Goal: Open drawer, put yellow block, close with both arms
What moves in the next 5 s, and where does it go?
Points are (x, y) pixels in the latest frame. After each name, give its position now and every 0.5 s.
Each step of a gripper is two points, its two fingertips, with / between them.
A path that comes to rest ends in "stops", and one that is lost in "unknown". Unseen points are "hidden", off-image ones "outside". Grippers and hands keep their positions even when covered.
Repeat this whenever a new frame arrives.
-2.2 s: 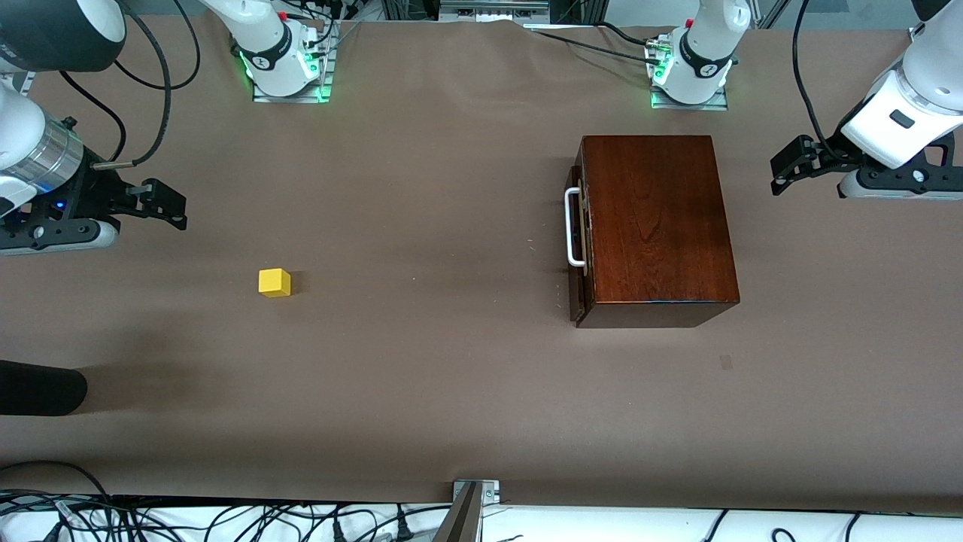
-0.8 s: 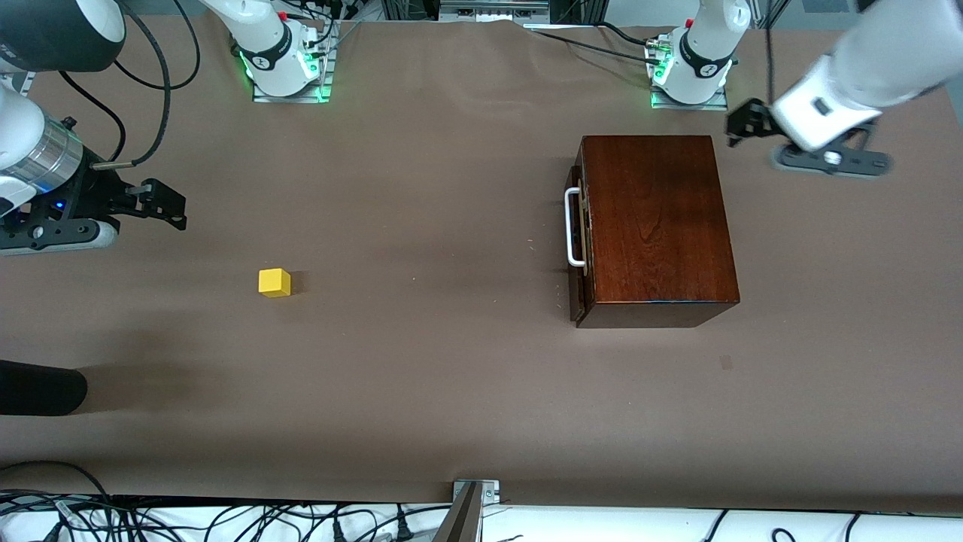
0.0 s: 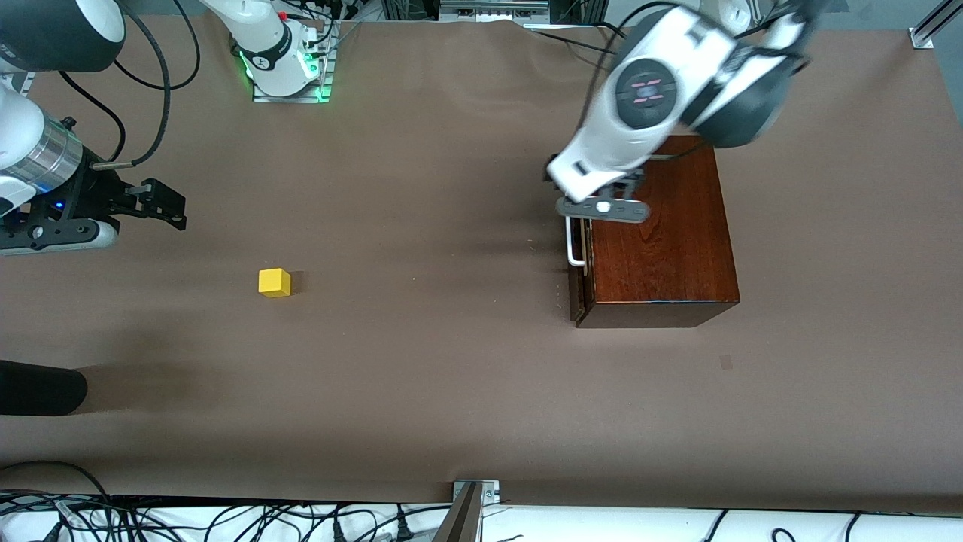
wooden drawer with white handle: (635, 227) (635, 227) (635, 227) (635, 227) (633, 227) (623, 227) (605, 227) (584, 227) (572, 227) (561, 227) (561, 227)
robot's left gripper: (561, 179)/(610, 184) (537, 203)/(583, 202) (535, 216)/(579, 215) (532, 223)/(574, 220) (528, 226)/(569, 223) (517, 227)/(558, 225) (489, 231)/(530, 227) (474, 231)/(515, 227) (463, 230)/(505, 227) (466, 220)/(508, 215) (526, 212)/(575, 205)
robot's right gripper: (120, 229)/(181, 225) (120, 229)/(180, 225) (120, 229)/(180, 224) (121, 229)/(181, 224) (121, 229)/(181, 224) (120, 229)/(181, 225) (121, 230)/(181, 225) (141, 233)/(201, 225) (139, 248)/(197, 242) (149, 258)/(205, 253) (179, 272)/(230, 268)

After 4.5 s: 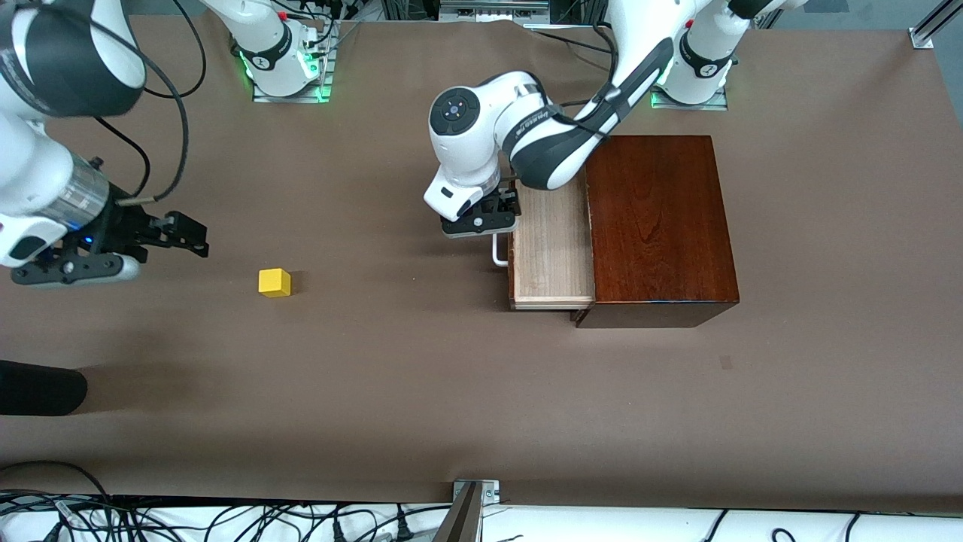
yellow block: (274, 282) (274, 282) (274, 282) (274, 282) (274, 282) (273, 282) (268, 290) (267, 297) (391, 244) (512, 193) (529, 194)
robot's left gripper: (465, 220)/(508, 215) (523, 212)/(572, 205) (648, 215)/(708, 213) (743, 229)/(803, 232) (818, 193)/(880, 195) stops
robot's right gripper: (148, 257)/(204, 252) (178, 272)/(229, 268) (208, 288)/(254, 285) (241, 297)/(282, 294) (256, 287)/(295, 284) (262, 287)/(287, 285) (252, 297)/(275, 292) (249, 307)/(273, 292) (389, 262)/(405, 237) (512, 203)/(518, 179) (535, 202)/(537, 180)

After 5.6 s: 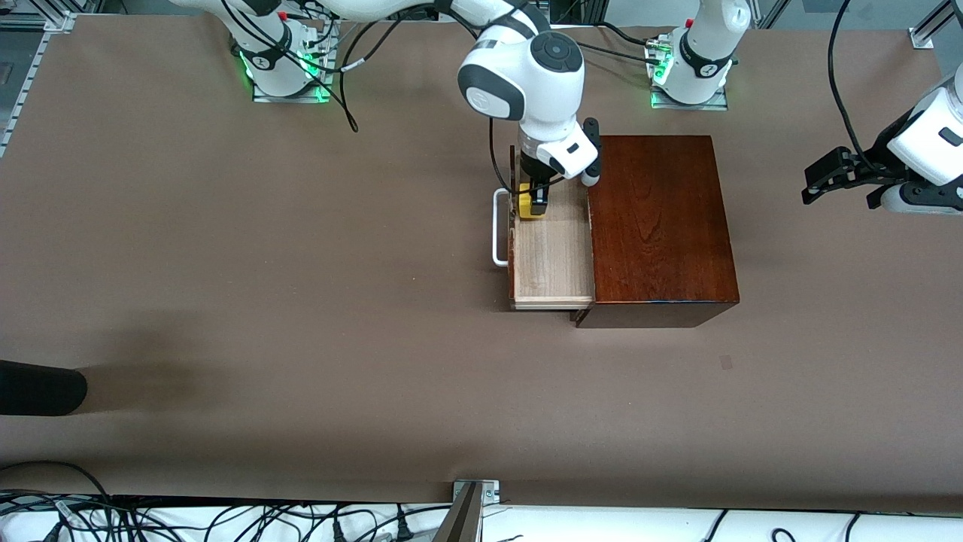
robot's left gripper: (810, 193)/(873, 196) (810, 193)/(873, 196) (810, 193)/(873, 196) (810, 193)/(873, 196) (810, 193)/(873, 196) (810, 193)/(873, 196) (723, 148)/(777, 163) (594, 130)/(637, 160) (501, 135)/(533, 174) (472, 184)/(481, 227) (473, 207)/(471, 247)
robot's right gripper: (536, 212)/(536, 190) (540, 214)/(540, 192) (536, 220)/(535, 198) (538, 226)/(537, 196) (542, 226)/(544, 189) (401, 285)/(435, 238) (220, 307)/(274, 266) (149, 229)/(214, 205) (124, 211)/(186, 197) (99, 213)/(160, 203) (93, 210)/(154, 204)

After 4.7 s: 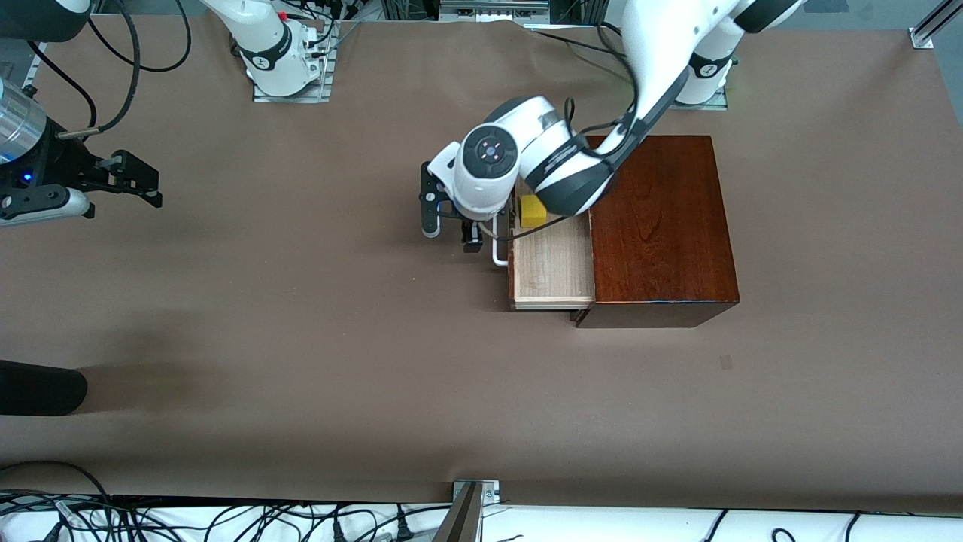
wooden drawer with white handle: (561, 227) (561, 227) (567, 227) (608, 227) (625, 227) (632, 227) stops
robot's left gripper: (471, 201)/(472, 243) (478, 206)/(476, 245) (500, 207)/(496, 246) (538, 208)/(534, 249) (553, 206)/(551, 247) (570, 205)/(570, 248) (564, 199)/(566, 244) (659, 198)/(685, 247) (766, 205)/(810, 249) (801, 183)/(858, 213) (811, 172)/(876, 180)

